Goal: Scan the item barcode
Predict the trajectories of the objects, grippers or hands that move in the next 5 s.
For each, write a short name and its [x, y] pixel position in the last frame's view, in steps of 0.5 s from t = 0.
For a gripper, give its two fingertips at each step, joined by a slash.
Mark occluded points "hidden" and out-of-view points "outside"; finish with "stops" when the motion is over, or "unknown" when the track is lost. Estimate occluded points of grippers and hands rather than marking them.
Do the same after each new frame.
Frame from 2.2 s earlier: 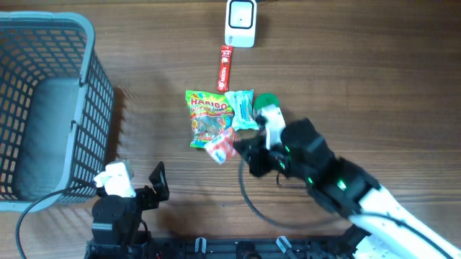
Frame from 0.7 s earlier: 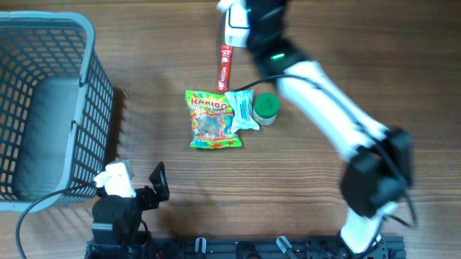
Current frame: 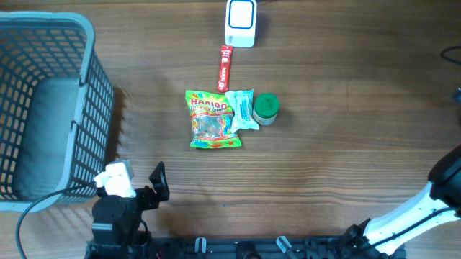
jar with green lid: [266, 109] [266, 109] [265, 109] [265, 109] [296, 107] [300, 102] [299, 101] [297, 102] [297, 104] [287, 85] [271, 52]
robot's right gripper: outside [327, 63]/[353, 87] [263, 84]/[292, 105] [260, 97]/[277, 120] [284, 102]/[306, 101] [287, 97]/[303, 83] [287, 110]/[300, 81] [266, 78]/[302, 68] [275, 100]/[305, 97] [287, 119]/[308, 118] [220, 14]/[240, 9]

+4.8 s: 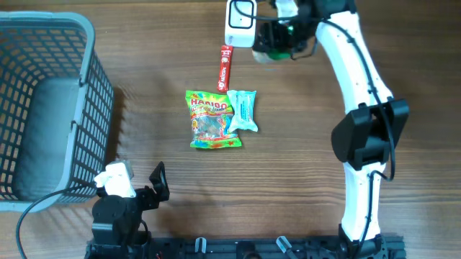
jar with green lid: [271, 52] hidden hidden [435, 70] [447, 109] stops
light blue packet: [242, 111] [242, 111] [242, 111] [242, 111] [242, 111] [242, 111] [243, 111] [239, 106] [224, 93] [222, 101] [249, 16]
robot's right gripper: [253, 45]/[272, 44] outside [243, 1]/outside [437, 80]/[460, 91] [457, 21]/outside [226, 124]/[257, 113] [234, 108]/[250, 105] [226, 113]/[229, 113] [220, 98]/[221, 98] [220, 107]/[220, 105] [253, 29]/[257, 29]

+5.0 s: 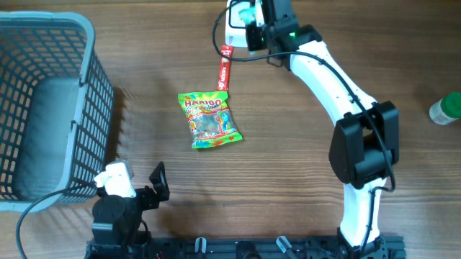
light blue packet: [249, 16] hidden [328, 62] [387, 77] [428, 87] stops
Haribo candy bag: [210, 120] [210, 120] [210, 120] [210, 120] [210, 120] [209, 119] [215, 98] [226, 63] [235, 35] hidden hidden
robot's right gripper: [253, 29]/[257, 29] [248, 30]/[251, 29] [271, 38]/[275, 36] [431, 79]/[438, 83] [298, 49]/[326, 63] [195, 119]/[225, 106] [212, 128]/[213, 128] [227, 100]/[228, 101] [241, 1]/[242, 1] outside outside

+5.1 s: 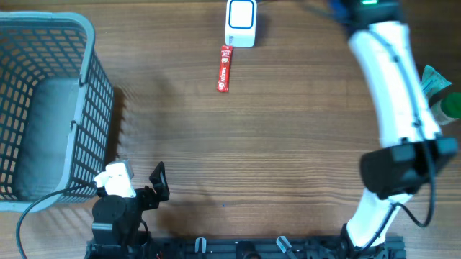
red Nescafe stick sachet: [225, 69] [225, 69] [225, 69] [225, 69] [242, 114] [226, 137] [221, 149] [218, 162] [205, 139] [189, 109] [184, 92]
robot's right gripper: outside [411, 36]/[442, 55] [206, 60]/[237, 52] [211, 68]/[229, 67] [242, 119]/[242, 119] [228, 94]/[261, 100] [214, 140]/[235, 130] [229, 158]/[230, 158] [212, 108]/[211, 107] [180, 95]/[180, 94] [193, 107]/[193, 107]

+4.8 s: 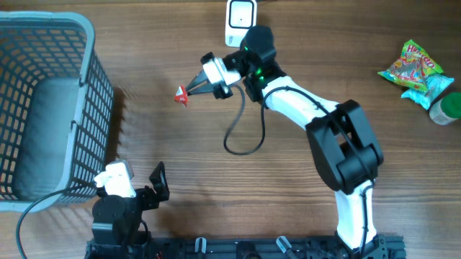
red Nescafe stick sachet: [181, 96] [194, 78] [227, 24] [250, 45] [366, 90] [401, 125] [408, 132] stops
robot's right gripper: [181, 97]/[181, 97] [196, 62]/[196, 62] [230, 20]/[230, 20] [229, 39]/[229, 40] [395, 100]/[396, 101] [410, 71]/[438, 98] [423, 115]/outside [422, 168]/outside [358, 139]/[418, 125] [329, 132]/[374, 121] [325, 136]/[366, 128]

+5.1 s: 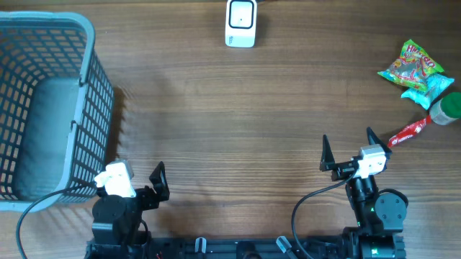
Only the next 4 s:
robot's left gripper: [126, 171]/[161, 165] [125, 171]/[161, 165] [117, 138]/[154, 134] [120, 139]/[157, 136] [121, 138]/[160, 137] [120, 138]/[158, 136] stops

